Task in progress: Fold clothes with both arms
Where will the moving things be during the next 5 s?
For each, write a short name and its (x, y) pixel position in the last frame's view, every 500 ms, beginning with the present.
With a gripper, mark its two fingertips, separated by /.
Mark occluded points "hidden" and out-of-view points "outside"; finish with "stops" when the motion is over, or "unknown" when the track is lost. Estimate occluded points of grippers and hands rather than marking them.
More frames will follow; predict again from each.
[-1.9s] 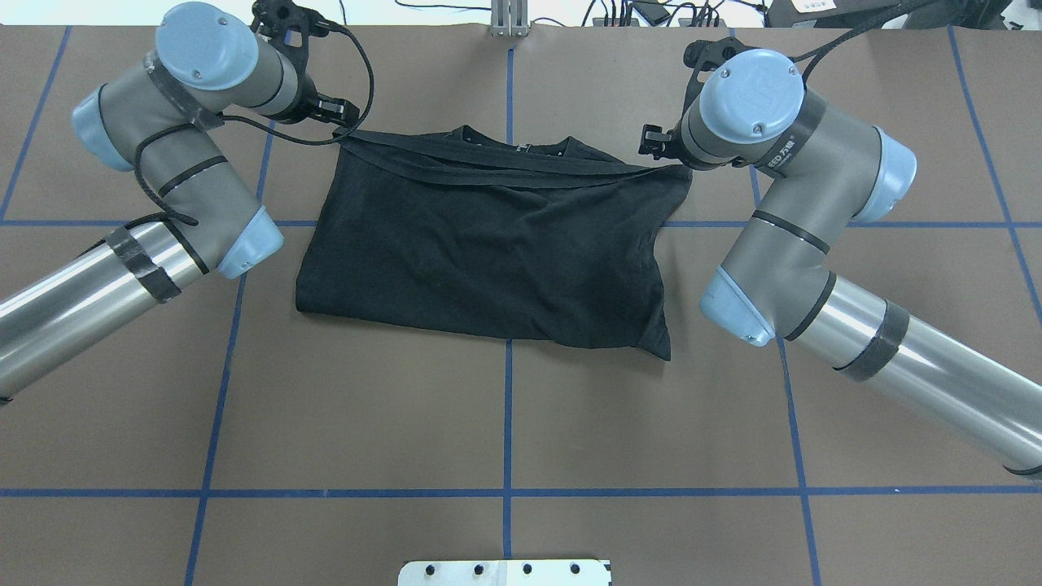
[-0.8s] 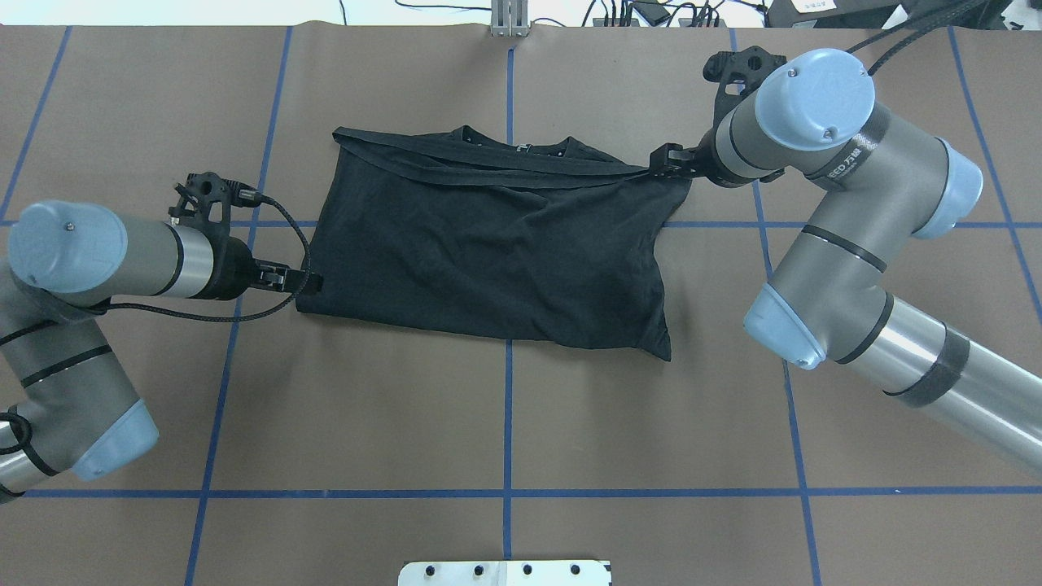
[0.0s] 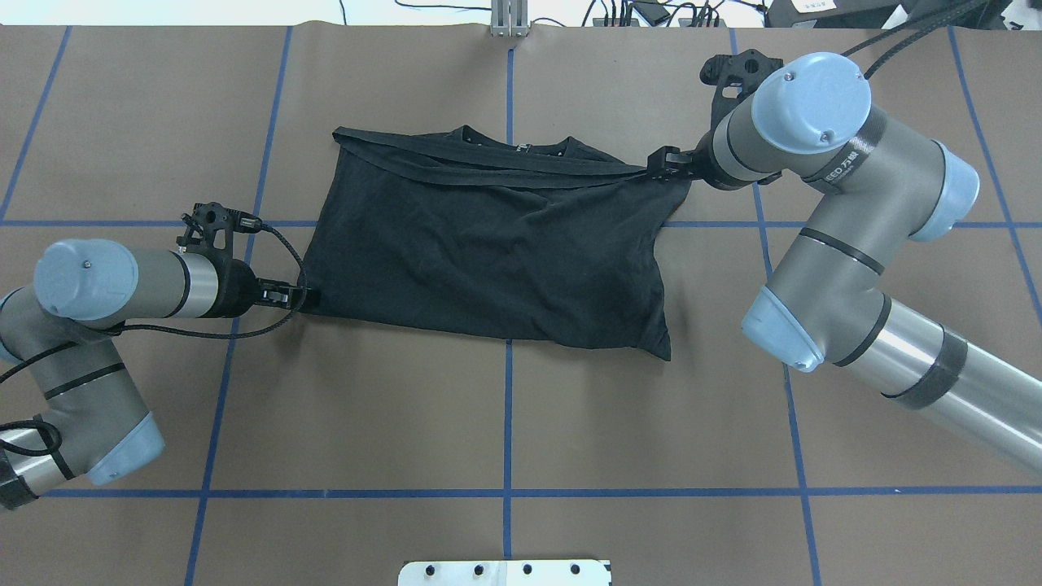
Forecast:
black t-shirt: (493, 239) (493, 239) (493, 239) (493, 239) (473, 240) (445, 241) (418, 217) (402, 199) stops
robot's left gripper: (280, 288)/(321, 297) (294, 289)/(322, 295) (301, 291)/(323, 296) (309, 296)/(319, 298) (304, 300)/(305, 300) (245, 243)/(246, 244) (242, 144)/(243, 144) (228, 85)/(241, 91) (195, 76)/(239, 97) (186, 84)/(235, 105) (185, 87)/(234, 107)
robot's right gripper: (663, 177)/(726, 181) (663, 178)/(726, 181) (663, 178)/(726, 181) (663, 178)/(726, 181) (662, 179)/(725, 182) (652, 184)/(715, 187) (644, 192)/(706, 194) (637, 200)/(699, 201) (568, 178)/(627, 183) (507, 175)/(560, 188) (502, 201)/(548, 213)

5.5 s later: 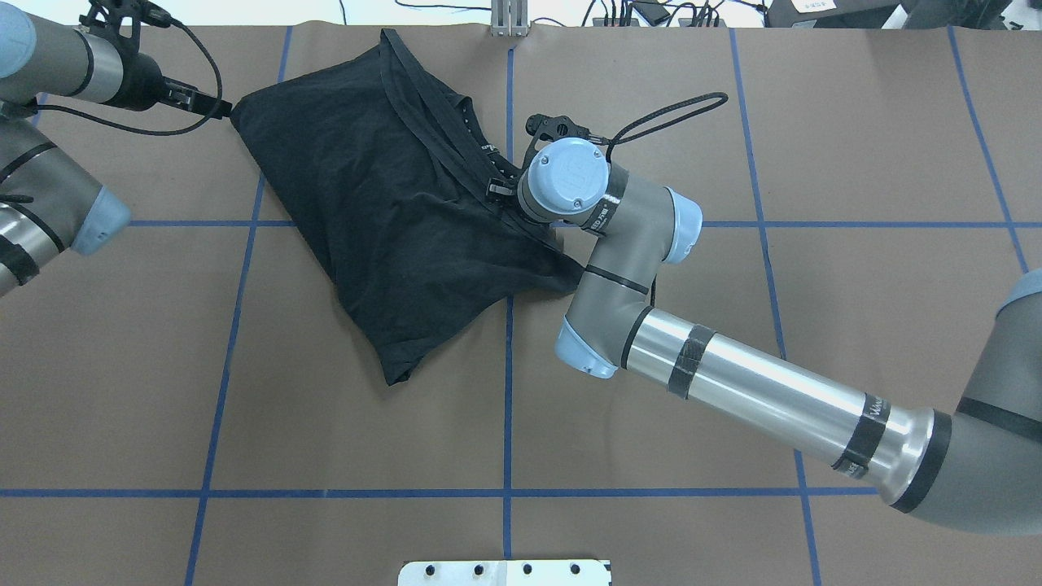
black t-shirt: (401, 199) (401, 199) (407, 209) (415, 220) (434, 261) stops
robot's right gripper: (504, 204)/(545, 215) (509, 205)/(532, 211) (516, 202)/(518, 203) (527, 236)/(529, 236) (534, 317)/(537, 318) (539, 319)/(548, 321) (527, 294)/(579, 297) (484, 317)/(542, 300) (493, 340)/(546, 304) (522, 376)/(566, 336) (524, 369)/(552, 340)

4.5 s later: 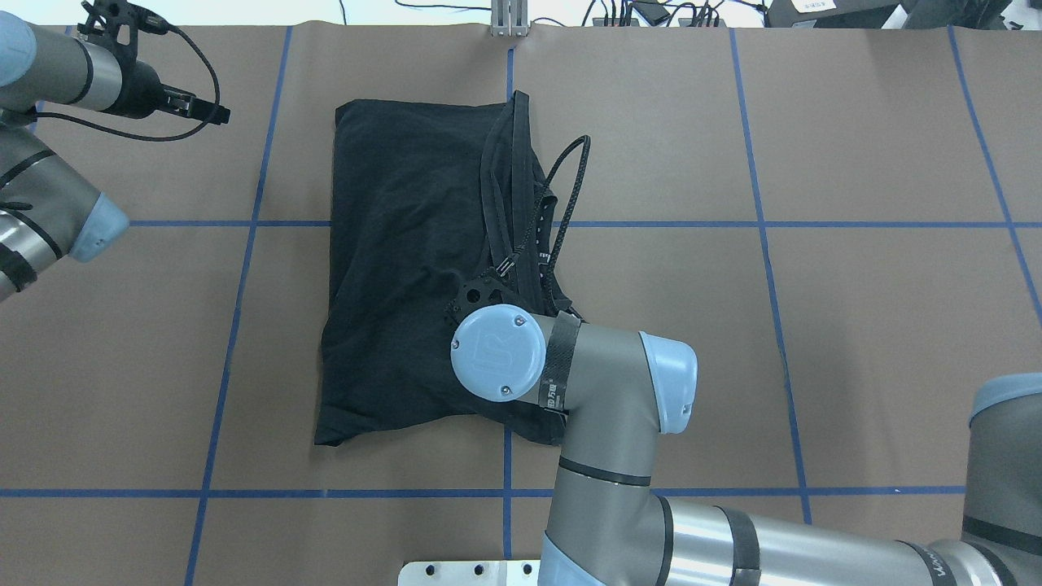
black t-shirt: (436, 269) (436, 269) (436, 269) (436, 269) (436, 269) (436, 269) (439, 270) (455, 278) (467, 285) stops
robot's left gripper: (179, 100)/(228, 117) (180, 101)/(228, 118) (180, 100)/(229, 118) (180, 100)/(229, 118) (180, 100)/(229, 118) (181, 100)/(230, 118) (183, 100)/(231, 117) (184, 98)/(233, 116) (185, 97)/(233, 115) (201, 94)/(251, 104) (245, 177)/(293, 175)
robot's right gripper: (522, 376)/(566, 336) (524, 369)/(552, 340) (523, 369)/(547, 343) (531, 358)/(543, 344) (532, 354)/(540, 345) (535, 348)/(536, 347) (551, 344)/(552, 343) (594, 377)/(594, 377) (575, 397)/(607, 377) (559, 331)/(622, 309) (571, 310)/(641, 306)

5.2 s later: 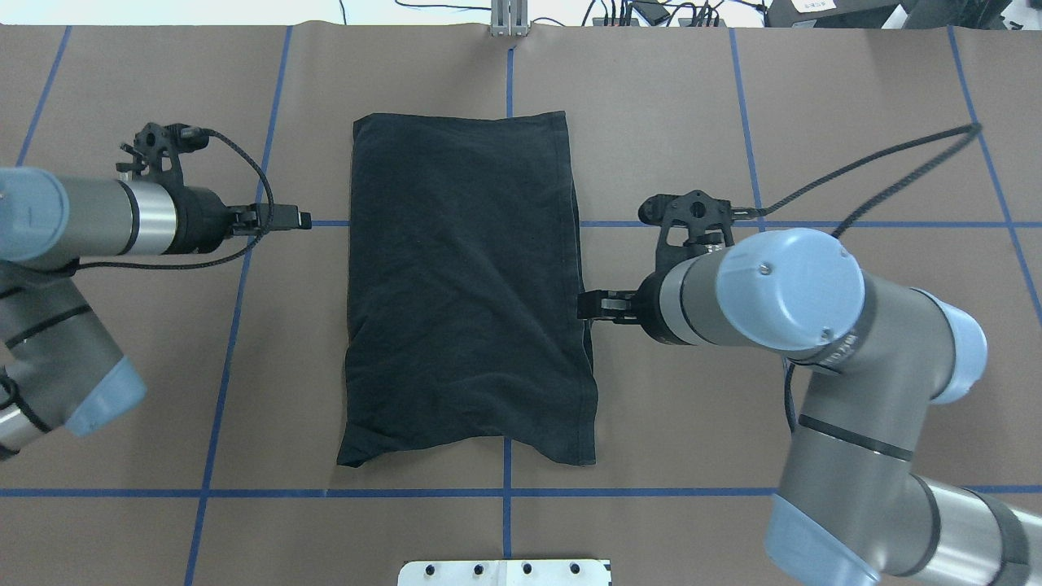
robot's left gripper: (263, 228)/(311, 223) (308, 358)/(356, 347) (339, 437)/(385, 424) (349, 455)/(390, 444) (362, 453)/(383, 447) (373, 450)/(375, 449) stops
robot's right gripper: (594, 313)/(662, 316) (626, 321)/(689, 333) (623, 322)/(686, 335) (620, 323)/(683, 336) (617, 328)/(680, 340) (604, 345)/(666, 359) (550, 368)/(607, 398) (516, 371)/(568, 406) (523, 384)/(575, 416) (526, 387)/(570, 414) (529, 388)/(565, 411)

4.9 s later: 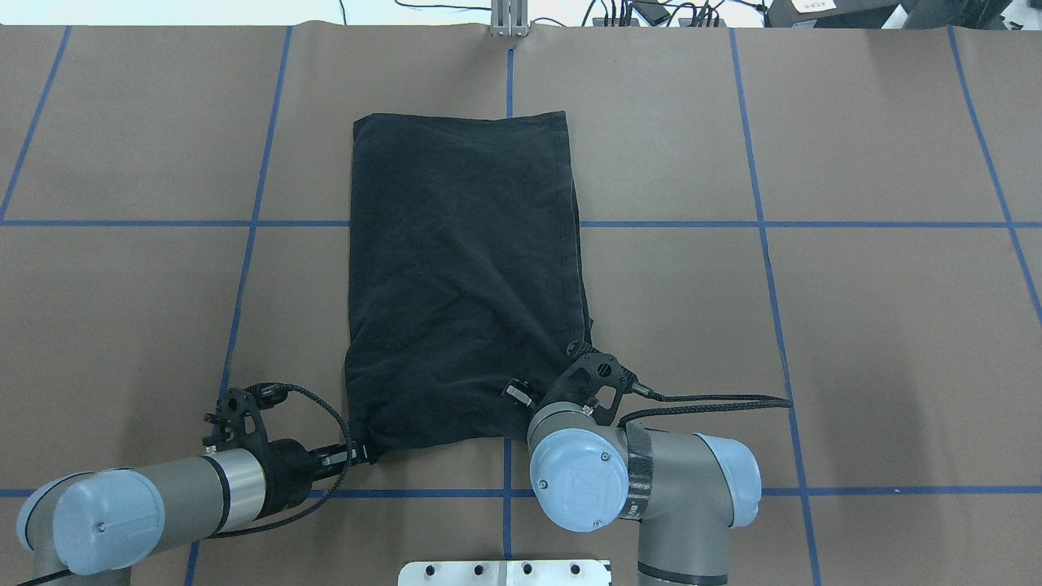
black t-shirt: (467, 285) (467, 285) (468, 284) (472, 286) (482, 295) (492, 304) (499, 307) (498, 293) (499, 281) (498, 274) (497, 270)
robot's left gripper: (374, 449)/(375, 449) (375, 449)/(376, 449) (379, 449)/(380, 449) (390, 452)/(391, 451) (385, 475)/(386, 475) (407, 452)/(409, 451) (405, 378)/(407, 377) (407, 277)/(409, 276) (414, 208)/(416, 207) (415, 192)/(416, 192) (405, 195)/(407, 195)
robot's right gripper: (528, 388)/(567, 412) (542, 393)/(546, 395) (544, 377)/(547, 379) (553, 403)/(556, 405) (586, 478)/(589, 480) (593, 417)/(597, 419) (577, 346)/(581, 348) (569, 304)/(573, 306) (567, 280)/(570, 282) (552, 261)/(556, 263) (546, 244)/(549, 246)

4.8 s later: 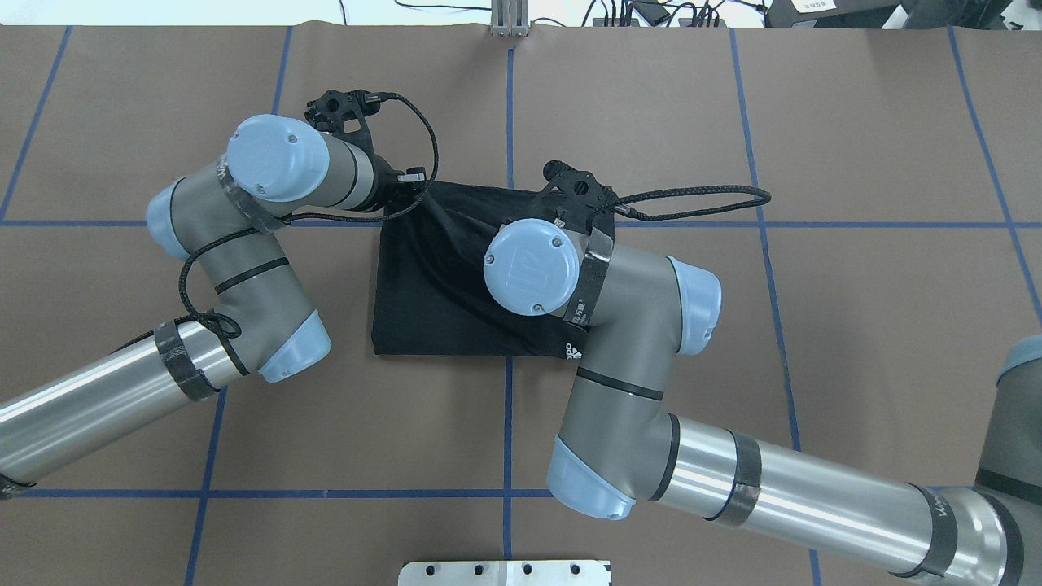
black t-shirt: (497, 270) (497, 270) (497, 270) (497, 270) (497, 270) (497, 270) (497, 267) (511, 226) stops
robot's left gripper: (408, 193)/(409, 193) (408, 194)/(411, 194) (394, 184)/(419, 181) (341, 152)/(397, 155) (316, 156)/(371, 162) stops
robot's right gripper: (546, 249)/(549, 251) (547, 241)/(551, 242) (557, 211)/(576, 220) (517, 206)/(575, 226) (485, 271)/(529, 282) (494, 270)/(494, 270) (513, 206)/(513, 206) (541, 135)/(541, 135) (532, 114)/(532, 114) (492, 156)/(503, 157) (460, 198)/(488, 200)

